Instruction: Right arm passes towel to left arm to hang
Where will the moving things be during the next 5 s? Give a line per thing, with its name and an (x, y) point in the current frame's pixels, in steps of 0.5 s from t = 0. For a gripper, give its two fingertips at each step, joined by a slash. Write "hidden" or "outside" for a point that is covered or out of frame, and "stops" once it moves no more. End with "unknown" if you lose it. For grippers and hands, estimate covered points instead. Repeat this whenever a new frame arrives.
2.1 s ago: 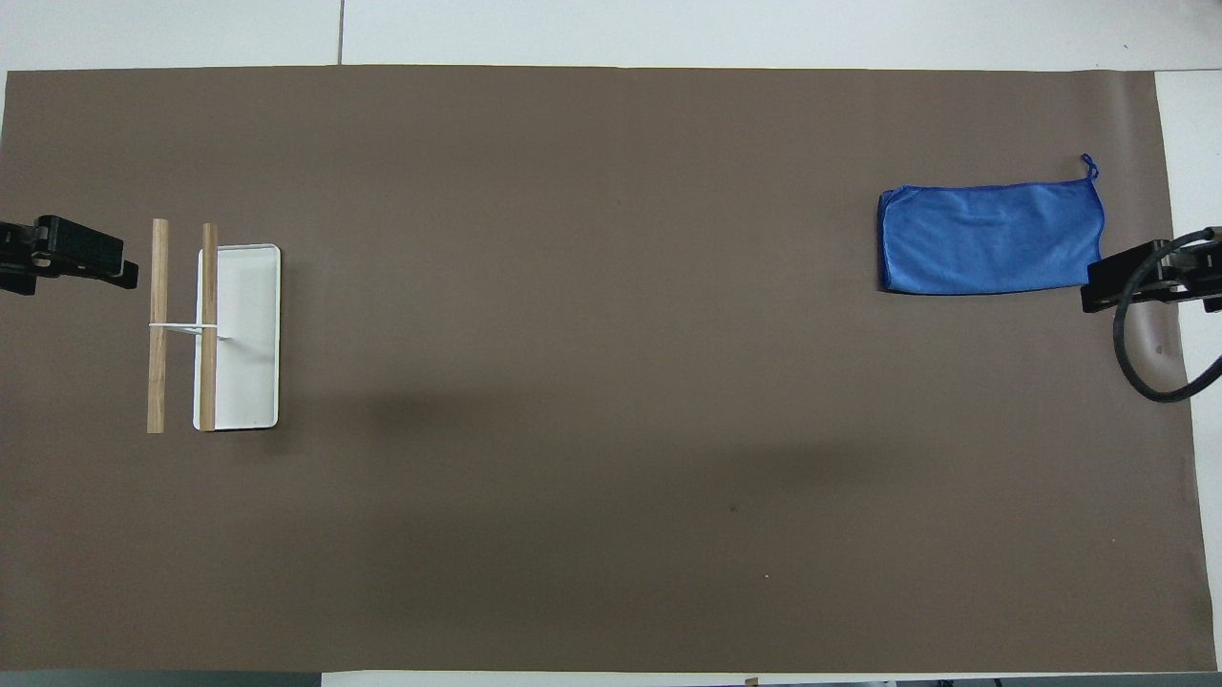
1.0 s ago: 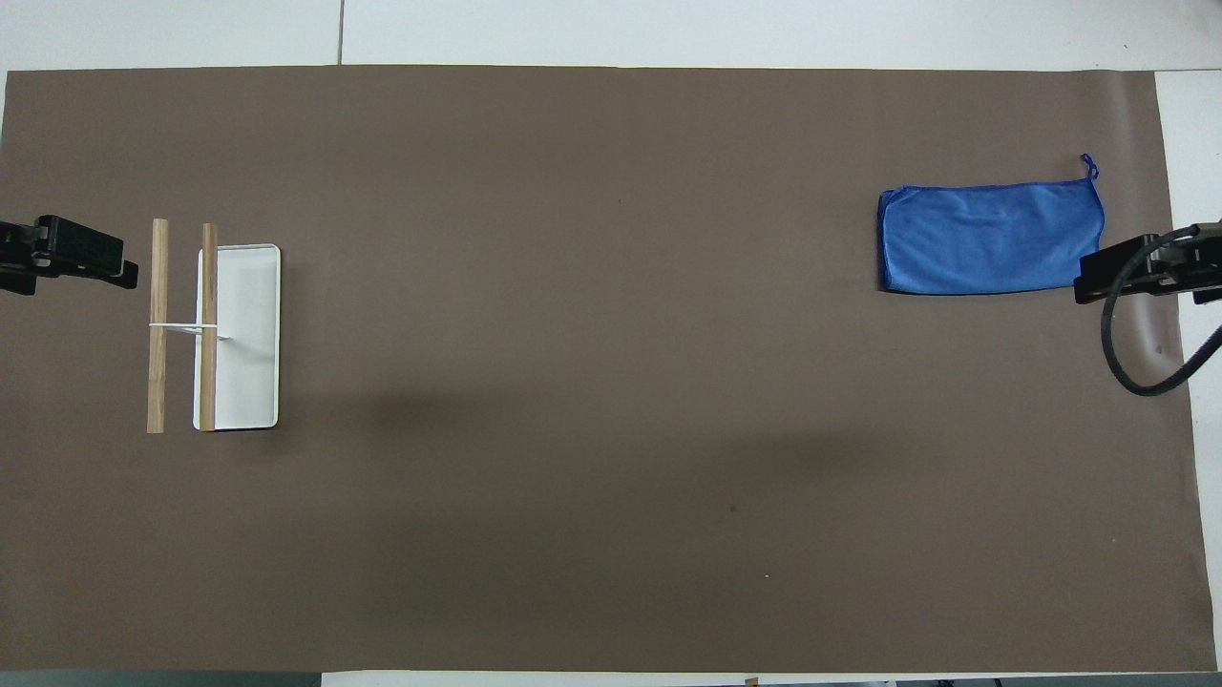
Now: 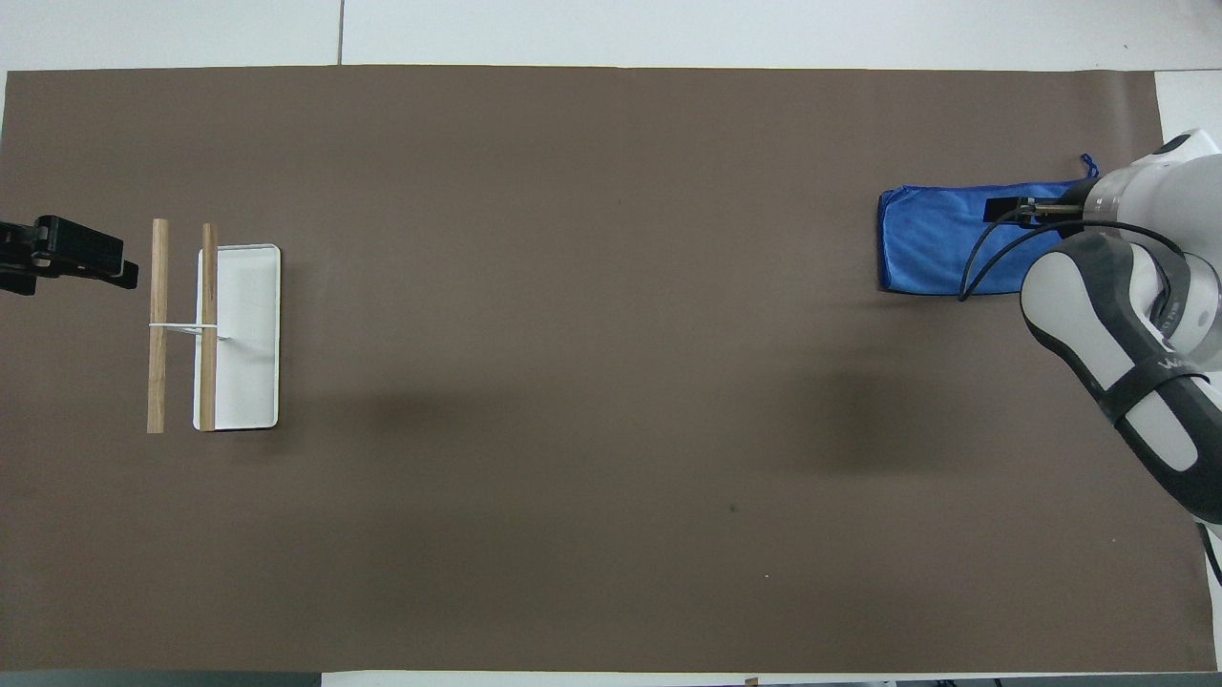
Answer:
blue towel: (991, 237) (991, 237) (991, 237) (991, 240) (966, 248) (882, 251) (709, 232) (557, 212) (484, 209) (471, 209) (453, 227)
robot's left gripper: (127, 276)/(31, 284) (127, 276)/(31, 284) (127, 276)/(31, 284) (127, 276)/(31, 284) (127, 276)/(31, 284) (129, 277)/(33, 285) (139, 280)/(43, 287) (215, 261)/(133, 287) (317, 234)/(277, 297) (383, 235)/(368, 315) (420, 229)/(413, 323)
robot's right gripper: (1060, 220)/(990, 214) (1035, 229)/(970, 226) (1036, 237)/(981, 239) (998, 238)/(992, 238) (1012, 229)/(1006, 229) (918, 240)/(913, 239) (734, 202)/(730, 197) (569, 181)/(566, 175) (504, 184)/(501, 177) (493, 186)/(490, 179) (472, 206)/(469, 200)

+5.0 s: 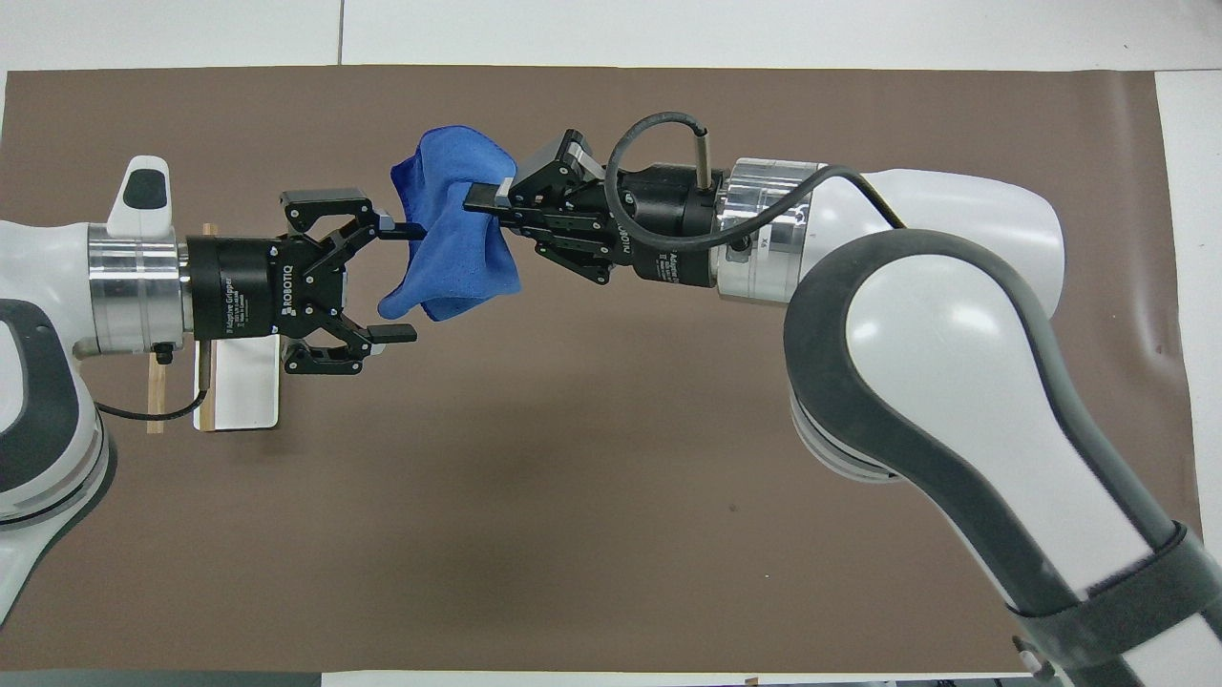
blue towel: (453, 227) (453, 227) (453, 227) (453, 248) (418, 297) (333, 319) (287, 329) (211, 314) (170, 318) (158, 327) (157, 327)
robot's left gripper: (420, 229)/(413, 323) (421, 224)/(419, 304) (411, 256)/(411, 258) (389, 265)/(389, 267) (343, 267)/(343, 268) (257, 270)/(256, 271) (219, 291)/(218, 291) (126, 284)/(125, 284) (33, 301)/(31, 301) (0, 319)/outside (21, 316)/(19, 317)
robot's right gripper: (472, 206)/(469, 200) (472, 207)/(469, 200) (473, 205)/(470, 199) (470, 202)/(467, 196) (591, 189)/(548, 141) (880, 146)/(810, 118) (1078, 205)/(984, 202) outside/(1136, 285) outside/(1134, 290) outside/(1128, 290) (1218, 308)/(1102, 291)

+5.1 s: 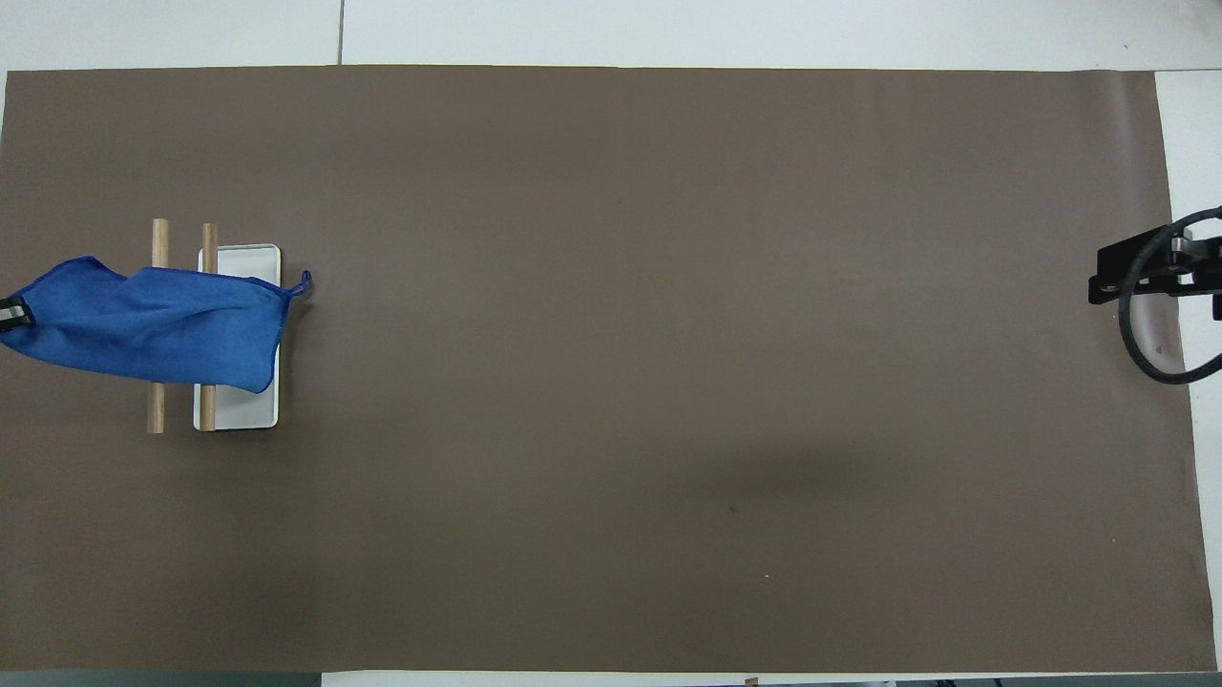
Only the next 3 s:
blue towel: (157, 326) (157, 325) (207, 326) stops
robot's left gripper: (20, 316)/(19, 316) (20, 318)/(19, 319) (38, 309)/outside (43, 297)/outside (94, 297)/outside (69, 298)/outside (84, 308)/outside

